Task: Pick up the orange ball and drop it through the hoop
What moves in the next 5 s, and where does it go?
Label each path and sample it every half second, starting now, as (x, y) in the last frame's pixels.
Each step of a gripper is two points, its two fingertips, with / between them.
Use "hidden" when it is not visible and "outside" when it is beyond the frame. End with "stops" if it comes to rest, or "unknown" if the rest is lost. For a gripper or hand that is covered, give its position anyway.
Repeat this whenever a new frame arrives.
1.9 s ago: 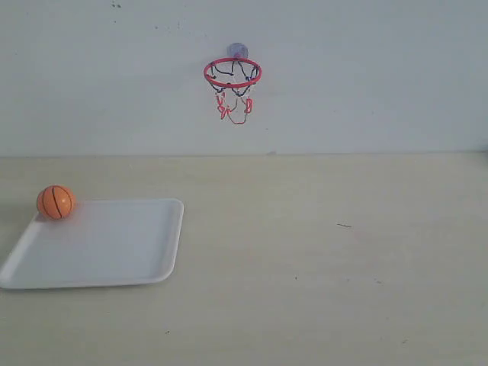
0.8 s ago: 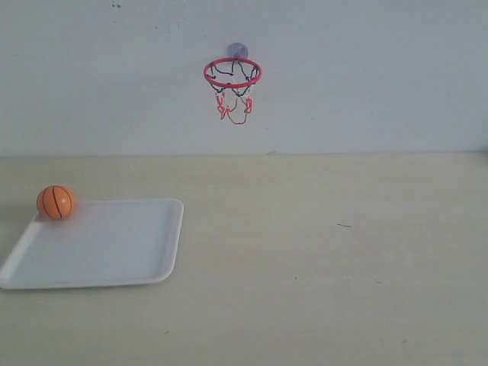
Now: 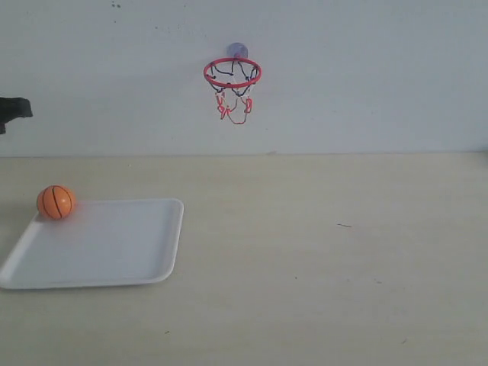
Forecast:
orange ball: (56, 202) (56, 202) (56, 202) (55, 202) (81, 153) (115, 111) (163, 78) (210, 46) (220, 34) (218, 27) (235, 111)
robot's left gripper: outside (13, 151)/(50, 152) (22, 201)/(74, 203) (30, 205)/(77, 207) (43, 204)/(74, 204) (127, 80)/(150, 71) (184, 50)/(203, 36) (216, 51)/(239, 43) (217, 46)/(239, 41) (215, 33)/(239, 32) (211, 31)/(239, 31)

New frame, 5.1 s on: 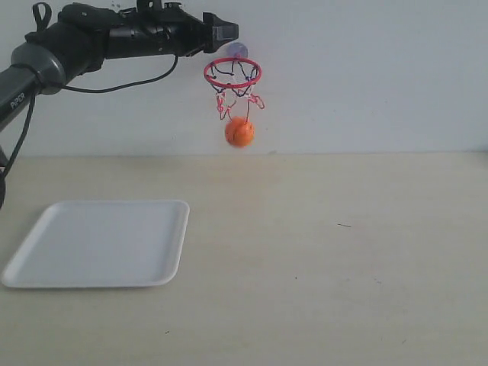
orange ball: (239, 132) (209, 158) (168, 174) (129, 182) (103, 183) stops
robot's left gripper: (211, 31)/(239, 31) (207, 55)/(211, 55) (186, 83)/(187, 82) (178, 115)/(181, 115) (77, 245)/(80, 244) outside outside outside outside outside outside

